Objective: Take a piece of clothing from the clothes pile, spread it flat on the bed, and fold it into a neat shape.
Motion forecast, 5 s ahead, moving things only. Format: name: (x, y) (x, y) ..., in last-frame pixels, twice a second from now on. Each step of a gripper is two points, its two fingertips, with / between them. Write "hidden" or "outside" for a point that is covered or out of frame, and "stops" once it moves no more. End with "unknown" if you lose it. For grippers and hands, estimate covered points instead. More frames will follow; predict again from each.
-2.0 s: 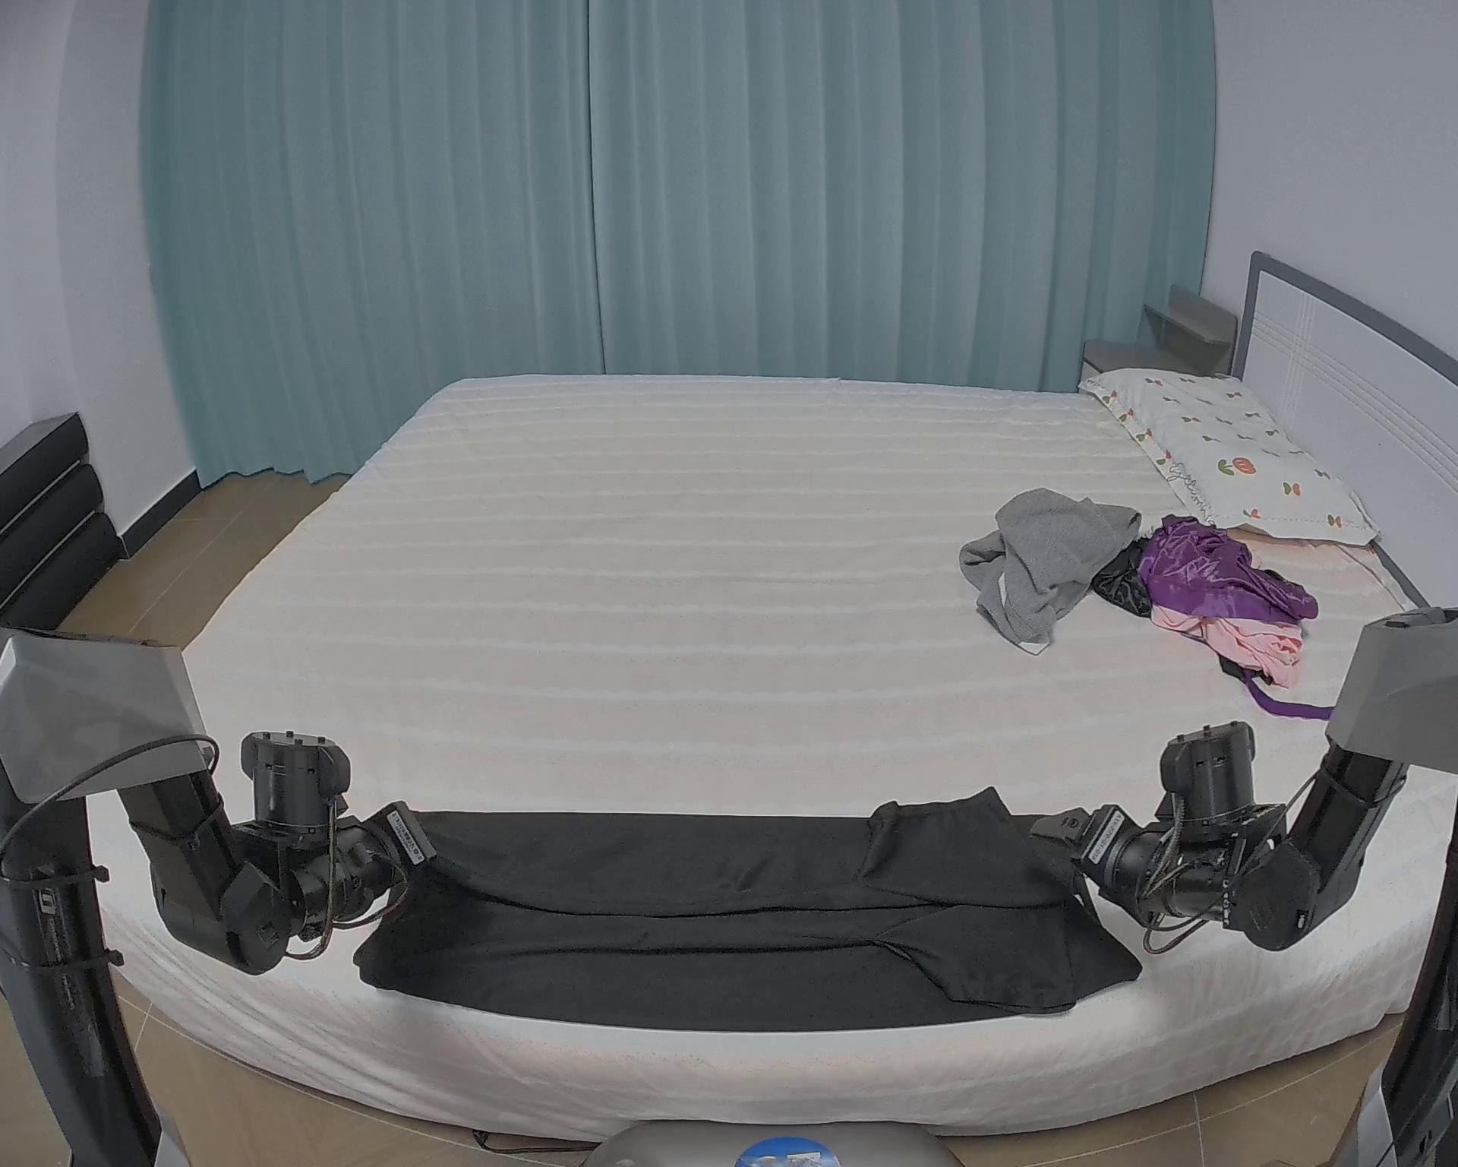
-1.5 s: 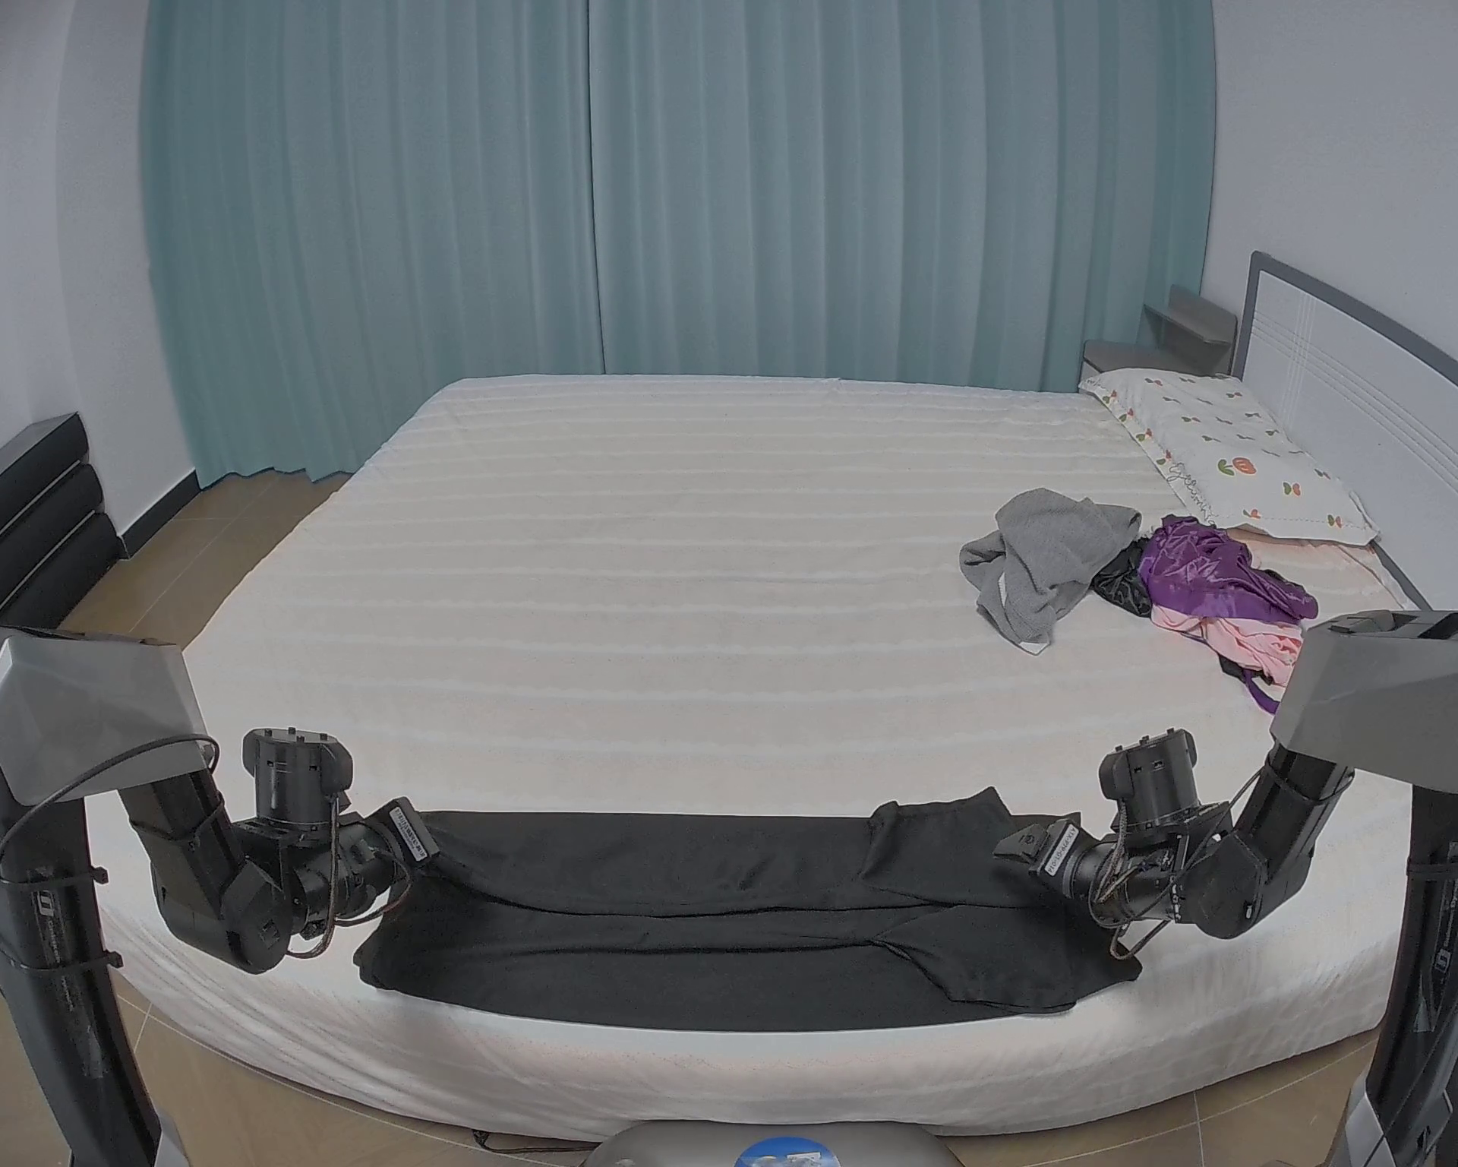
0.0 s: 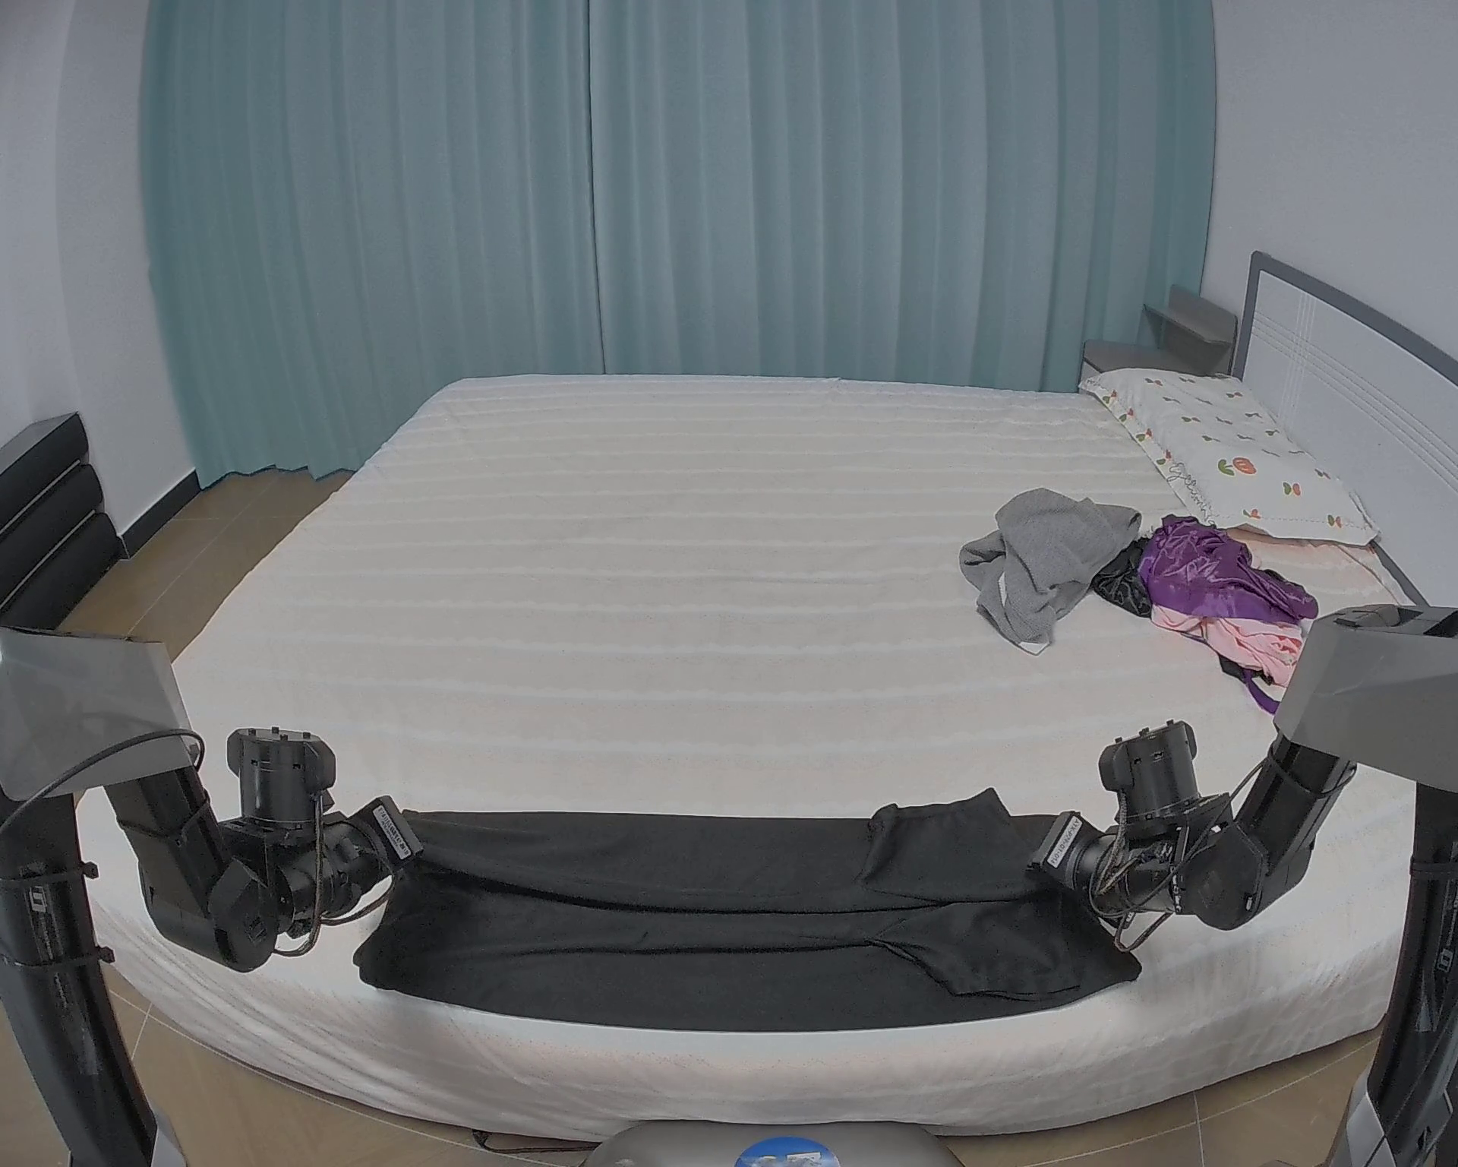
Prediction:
black shirt: (750, 916) (750, 916) (750, 916) (743, 909) (743, 875) (743, 877) (743, 882) (744, 902) (747, 916) stops
robot's left gripper: (400, 838)/(405, 836) (400, 840)/(404, 837) (398, 839)/(403, 836) (394, 799)/(398, 795) (386, 724)/(390, 721) (392, 720)/(396, 716) (397, 739)/(401, 736) (387, 793)/(391, 790) (391, 862)/(396, 859) (353, 876)/(427, 834) (373, 827)/(442, 782)
robot's right gripper: (1035, 863)/(1057, 880) (1005, 827)/(1074, 879) (1043, 850)/(1048, 854) (1054, 789)/(1059, 793) (1049, 710)/(1054, 714) (1048, 699)/(1052, 703) (1042, 720)/(1046, 724) (1055, 767)/(1059, 771) (1057, 841)/(1061, 844) (1028, 797)/(1099, 846) (1041, 764)/(1101, 820)

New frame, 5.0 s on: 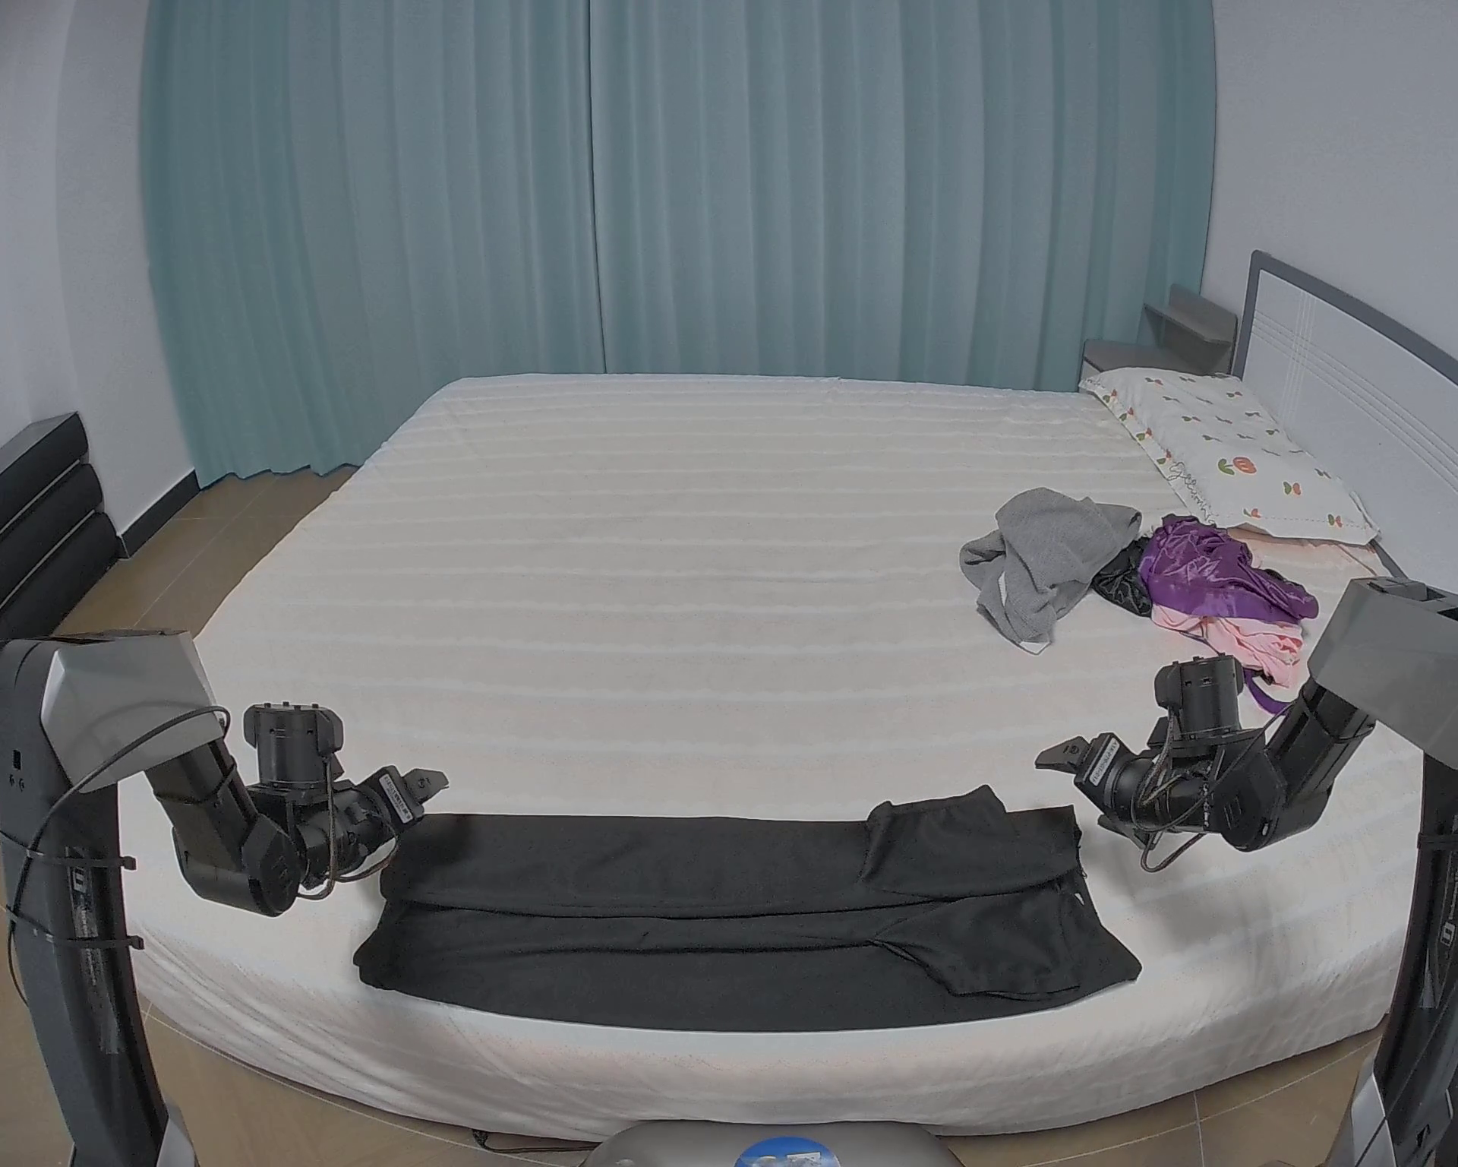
black shirt: (747, 916) (747, 916) (747, 916) (747, 916) (748, 912) (749, 902) (751, 887) stops
robot's left gripper: (373, 827)/(442, 782) (408, 808)/(421, 800) (406, 799)/(410, 796) (406, 800)/(410, 797) (376, 821)/(438, 768) (357, 872)/(416, 810) (354, 930)/(421, 876) (366, 931)/(430, 894) (373, 935)/(378, 932) stops
robot's right gripper: (1041, 764)/(1101, 820) (1033, 772)/(1091, 828) (1039, 790)/(1082, 829) (1071, 804)/(1075, 808) (1049, 775)/(1105, 829) (1080, 794)/(1131, 859) (1085, 812)/(1131, 882) (1079, 819)/(1126, 888) (1076, 834)/(1125, 901) (1067, 881)/(1132, 930) (1065, 916)/(1135, 952)

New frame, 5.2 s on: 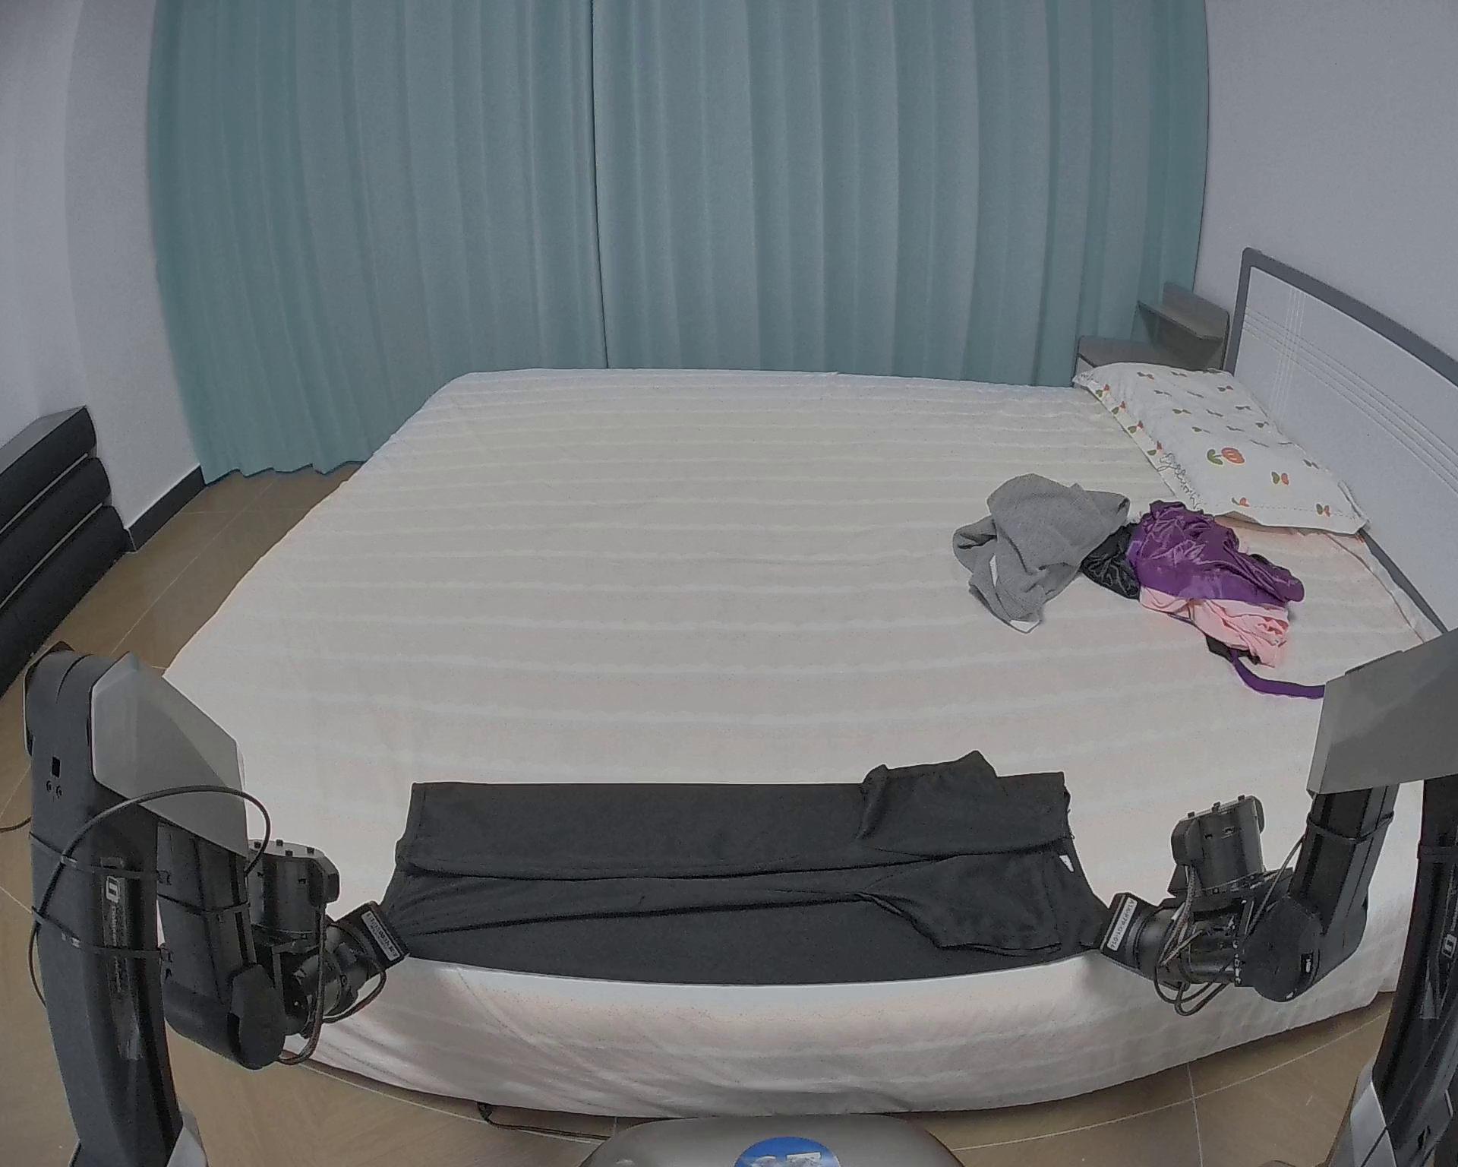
black shirt: (747, 878) (747, 878) (747, 878) (746, 887) (744, 911) (743, 927) (743, 930) (743, 930) (743, 930) (743, 928) (743, 900)
robot's left gripper: (373, 936)/(378, 933) (366, 930)/(370, 928) (368, 935)/(380, 928) (328, 923)/(396, 872) (332, 897)/(393, 840) (354, 886)/(425, 848) (367, 887)/(447, 874) (384, 908)/(465, 898) (414, 903)/(421, 902) (409, 888)/(416, 886) (417, 863)/(424, 860)
robot's right gripper: (1088, 937)/(1111, 948) (1114, 945)/(1118, 947) (1076, 931)/(1147, 961) (1118, 857)/(1184, 901) (1116, 841)/(1176, 892) (1112, 847)/(1171, 898) (1103, 857)/(1162, 908) (1098, 865)/(1158, 915) (1096, 866)/(1156, 916) (1114, 835)/(1164, 896) (1119, 814)/(1162, 883)

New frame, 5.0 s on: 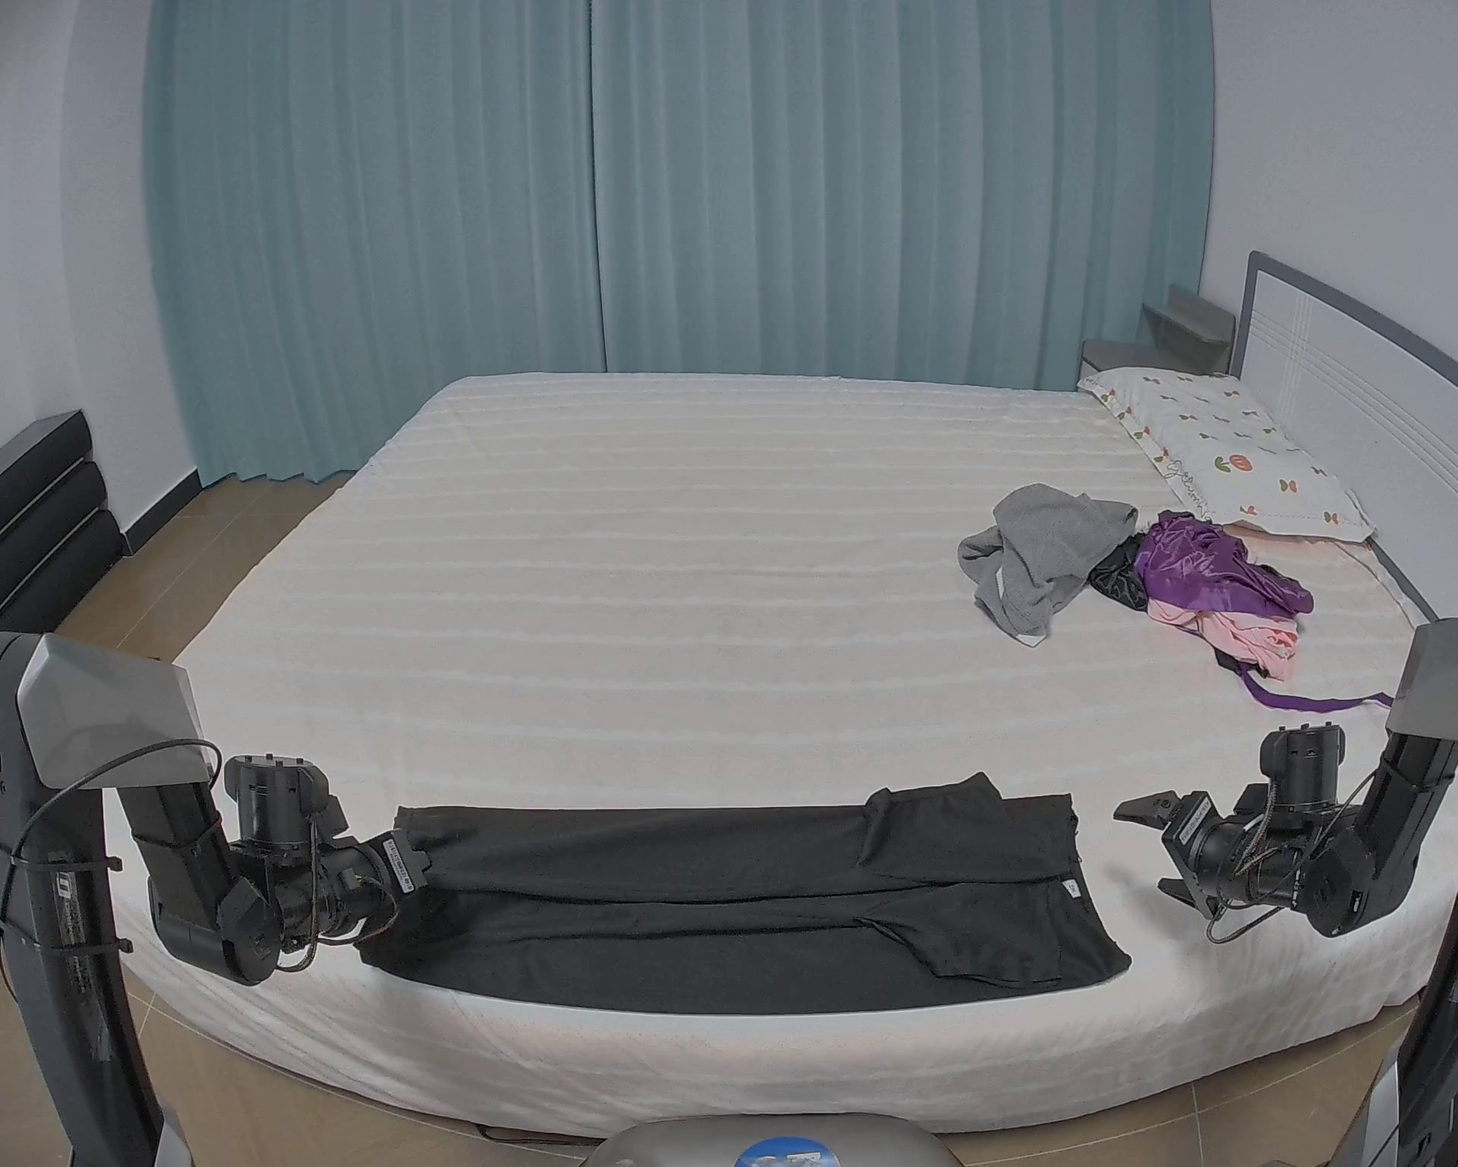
black shirt: (743, 900) (754, 887) (721, 887) (673, 888) (627, 894) (585, 903) (583, 905) (583, 906) (639, 907) (731, 909) (820, 913)
robot's left gripper: (417, 863)/(424, 860) (430, 859)/(436, 856) (443, 825)/(450, 822) (496, 817)/(504, 814) (580, 780)/(588, 777) (632, 802)/(663, 791) (602, 831)/(708, 789) (515, 871)/(596, 805) (465, 917)/(526, 840) (454, 921)/(510, 842) (457, 910)/(510, 833)
robot's right gripper: (1119, 814)/(1162, 883) (1118, 814)/(1160, 883) (1119, 812)/(1159, 883) (1117, 815)/(1158, 885) (1114, 817)/(1156, 887) (1113, 818)/(1155, 887) (1109, 823)/(1151, 892) (1095, 832)/(1140, 899) (1070, 848)/(1122, 912) (982, 874)/(1057, 921) (915, 893)/(1017, 903)

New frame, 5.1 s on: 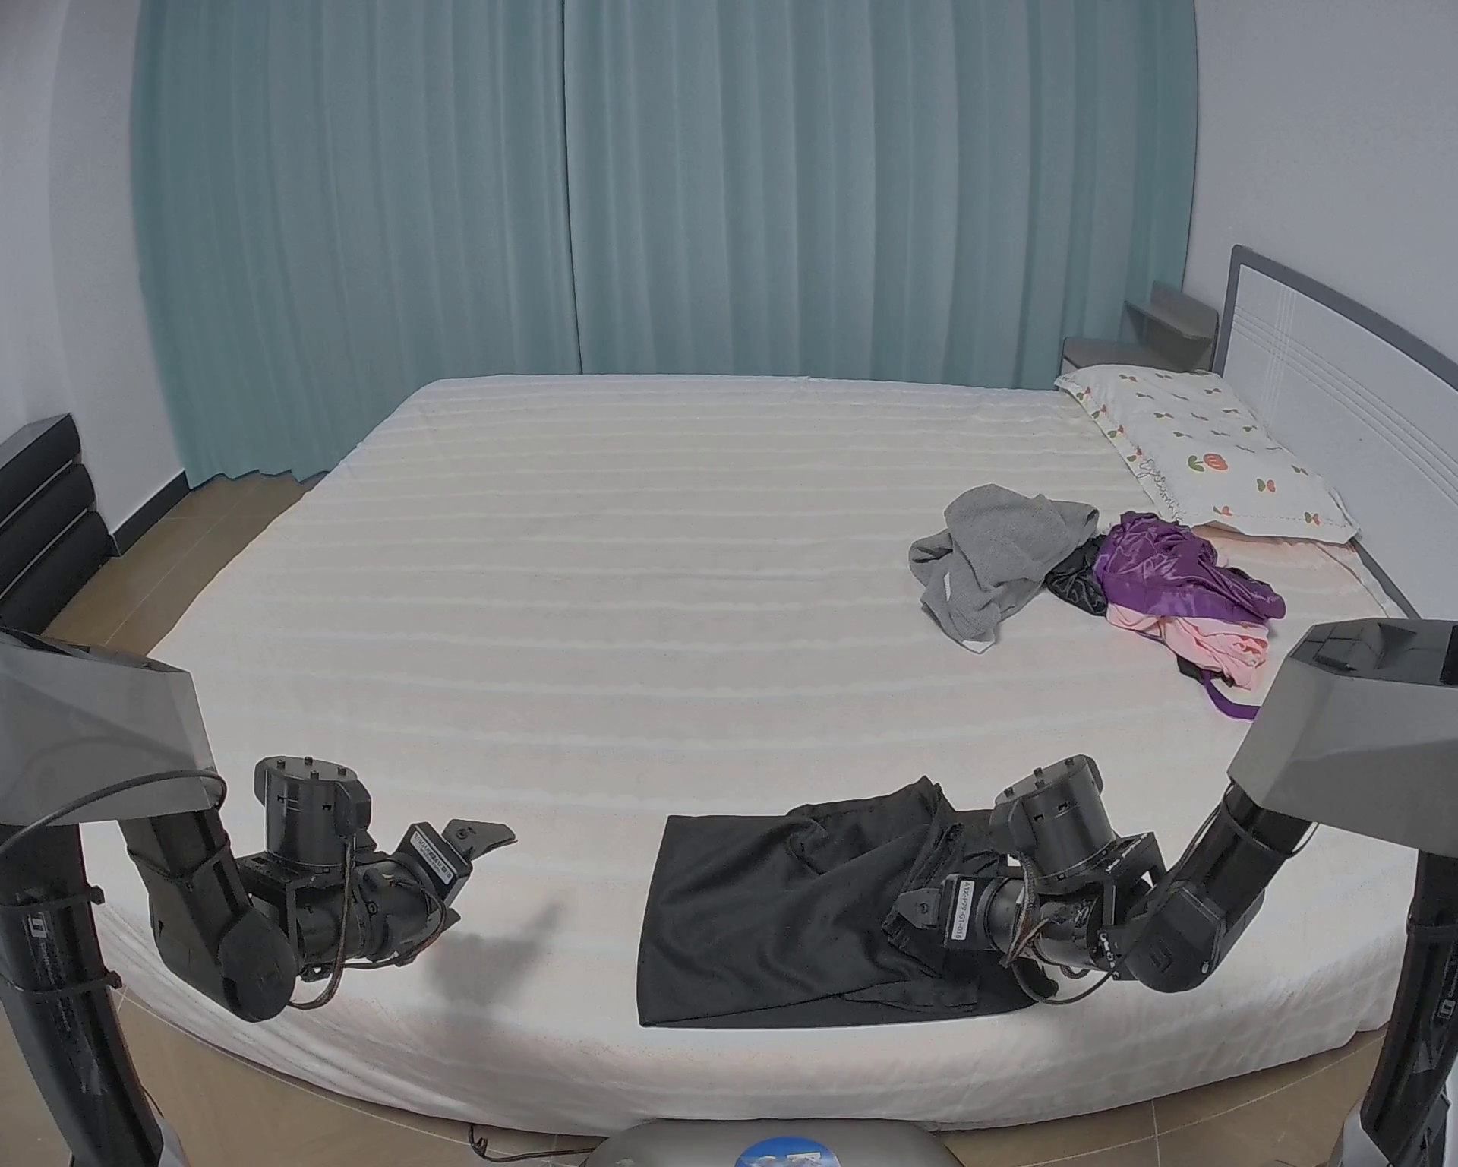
robot's right gripper: (913, 898)/(1015, 905) (896, 912)/(999, 914) (947, 949)/(1051, 941) (1053, 940)/(1147, 938) (983, 912)/(1072, 914) (973, 942)/(1007, 941) (1021, 964)/(1026, 963) (986, 949)/(1063, 948) (946, 813)/(1024, 833) (960, 811)/(970, 815) (1012, 793)/(1016, 795)

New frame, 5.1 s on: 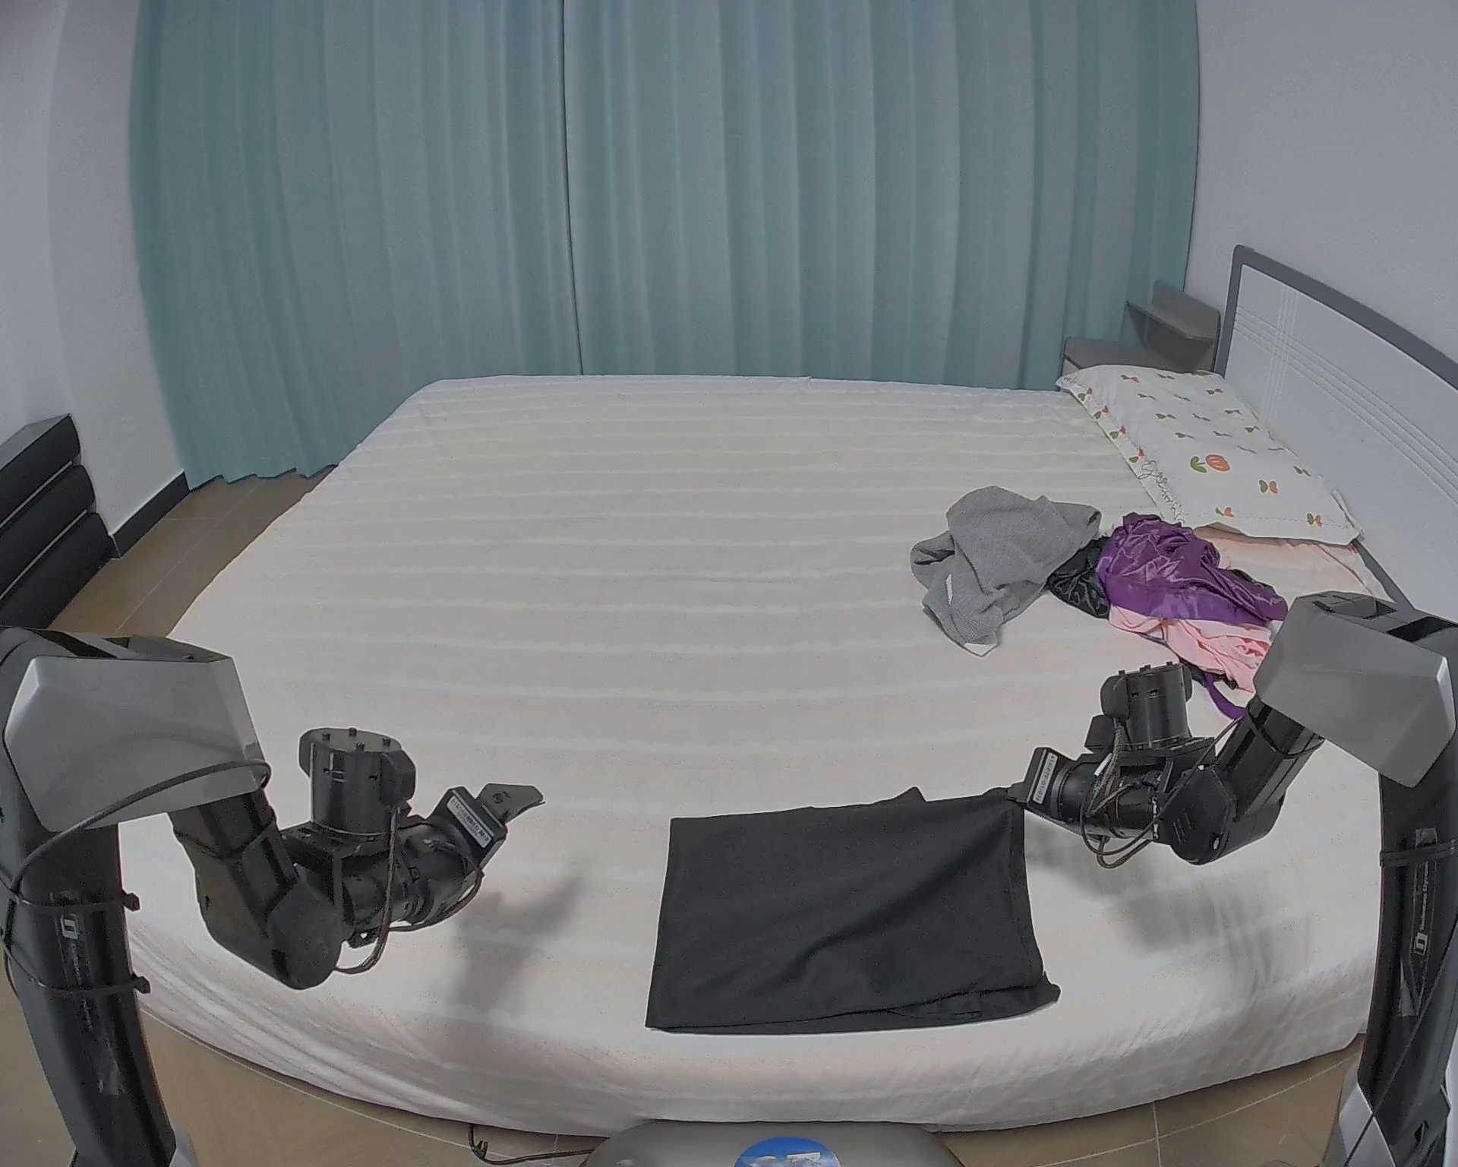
robot's left gripper: (479, 872)/(536, 799) (584, 830)/(659, 770) (655, 824)/(739, 777) (689, 809)/(694, 806) (682, 807)/(687, 804) (641, 829)/(718, 769) (565, 860)/(632, 788) (514, 852)/(569, 773) stops
robot's right gripper: (1016, 793)/(1020, 795) (1024, 798)/(1028, 800) (1011, 807)/(1015, 809) (1016, 807)/(1020, 809) (1014, 798)/(1019, 800) (987, 815)/(1055, 854) (999, 911)/(1067, 936) (1002, 957)/(1034, 965) (1037, 975)/(1042, 976) (1015, 968)/(1070, 976) (983, 804)/(1047, 837)

